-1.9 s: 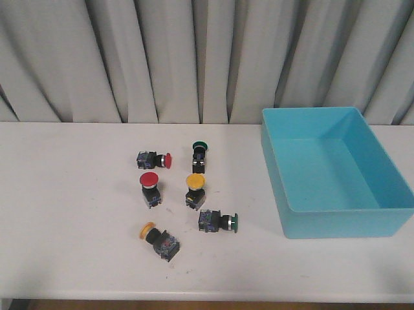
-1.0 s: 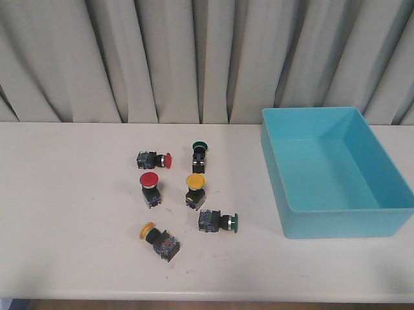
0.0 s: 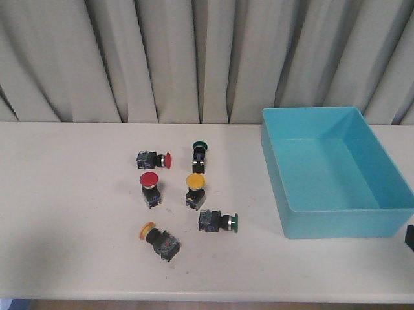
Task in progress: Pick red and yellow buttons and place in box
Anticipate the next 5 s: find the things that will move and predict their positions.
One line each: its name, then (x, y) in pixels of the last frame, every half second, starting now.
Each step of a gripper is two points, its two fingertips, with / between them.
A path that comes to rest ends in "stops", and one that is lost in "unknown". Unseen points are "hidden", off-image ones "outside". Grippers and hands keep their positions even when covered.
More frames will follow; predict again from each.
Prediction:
red push button: (150, 189) (150, 189) (150, 189) (150, 189) (150, 189) (150, 189) (150, 189) (150, 189) (147, 185) (138, 172) (128, 158)
robot's left gripper: outside outside outside outside/(22, 215) (85, 163)/(102, 190) (127, 159)/(138, 182) (149, 170)/(158, 190) (152, 183)/(160, 202) (153, 186)/(159, 198) (152, 188)/(158, 199) (140, 142)/(152, 151)
robot's right gripper: outside (405, 218)/(405, 218) (383, 225)/outside stops

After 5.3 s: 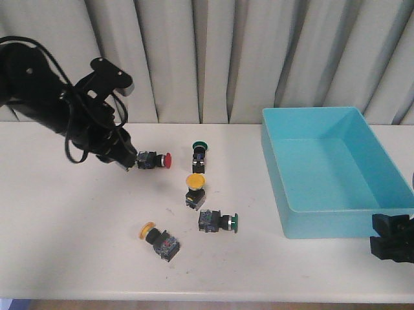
red push button: (122, 150) (115, 183) (150, 197) (171, 204) (171, 205) (171, 206) (170, 207) (171, 206) (199, 187) (316, 159) (355, 168)
robot's left gripper: (120, 142)/(133, 153) (103, 183)/(111, 203) (169, 188)/(168, 215) (182, 194)/(179, 222) (182, 194)/(179, 222) (183, 196)/(179, 224) (183, 199)/(179, 228) (185, 186)/(182, 226) (180, 177)/(180, 219) (167, 172)/(170, 211) (167, 172)/(170, 211)
robot's right gripper: (381, 224)/outside (381, 224)/outside (362, 219)/(392, 204) (246, 227)/(254, 190) (194, 244)/(195, 203) (182, 236)/(185, 198) (182, 228)/(184, 202) (182, 228)/(184, 202) (203, 208)/(208, 184) (330, 163)/(348, 154) (338, 179)/(354, 175)

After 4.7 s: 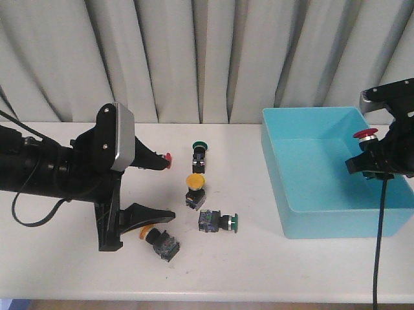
red push button: (370, 153) (346, 176) (332, 190) stops
robot's left gripper: (167, 172)/(170, 211) (167, 172)/(170, 211) (167, 172)/(170, 211) (167, 172)/(170, 211) (167, 172)/(170, 212) (170, 181)/(171, 221) (169, 181)/(172, 219) (158, 156)/(176, 177) (190, 161)/(210, 175) (188, 180)/(208, 192) (196, 191)/(213, 200)
robot's right gripper: (364, 169)/(383, 164) (331, 190)/(346, 187) (326, 198)/(342, 195) (326, 185)/(345, 182) (313, 150)/(333, 146) (342, 210)/(366, 203) (350, 219)/(373, 212) stops

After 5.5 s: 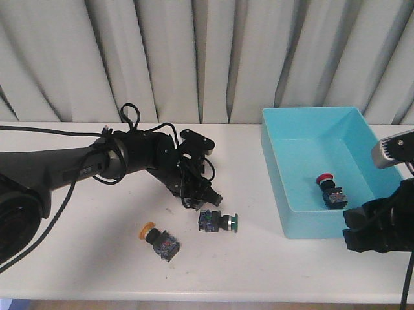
yellow push button: (195, 191) (194, 165) (163, 163) (156, 200) (200, 226) (228, 218) stops
robot's left gripper: (198, 193)/(210, 200) (197, 171)/(208, 179) (162, 154)/(176, 166) (155, 201)/(165, 219) (221, 221)/(222, 248) (244, 213)/(245, 239) stops
robot's right gripper: (349, 218)/(373, 210) (350, 218)/(374, 210) (351, 218)/(375, 210) (351, 218)/(375, 210) (353, 223)/(376, 215) (324, 238)/(342, 222) (269, 258)/(280, 218) (255, 249)/(254, 207) (237, 250)/(235, 206) (240, 245)/(239, 214) (240, 241)/(239, 219)

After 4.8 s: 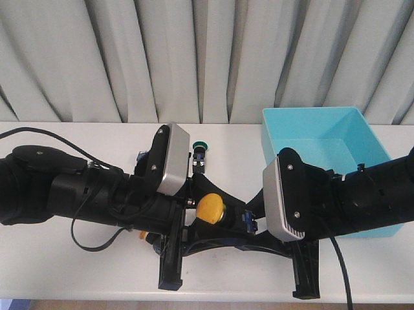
yellow push button: (227, 216) (227, 217) (228, 214) (285, 174) (327, 147) (308, 175) (305, 183) stops
robot's left gripper: (244, 213)/(246, 239) (244, 212)/(246, 240) (239, 200)/(243, 248) (190, 183)/(200, 221) (180, 176)/(193, 209) (180, 176)/(193, 209) (180, 176)/(193, 209) (137, 164)/(159, 188) (9, 179)/(49, 194) (15, 171)/(45, 180) (31, 176)/(31, 176)
robot's right gripper: (240, 240)/(239, 219) (240, 240)/(240, 219) (241, 237)/(241, 216) (297, 193)/(306, 180) (320, 168)/(332, 166) (305, 195)/(316, 194) (304, 190)/(319, 189) (343, 148)/(364, 146) (392, 195)/outside (410, 210)/outside outside

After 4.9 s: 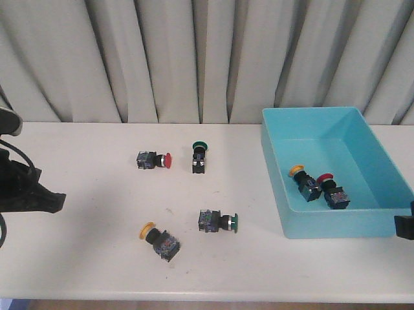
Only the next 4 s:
robot's left gripper: (31, 176)/(31, 176) (29, 175)/(29, 175) outside outside outside stops

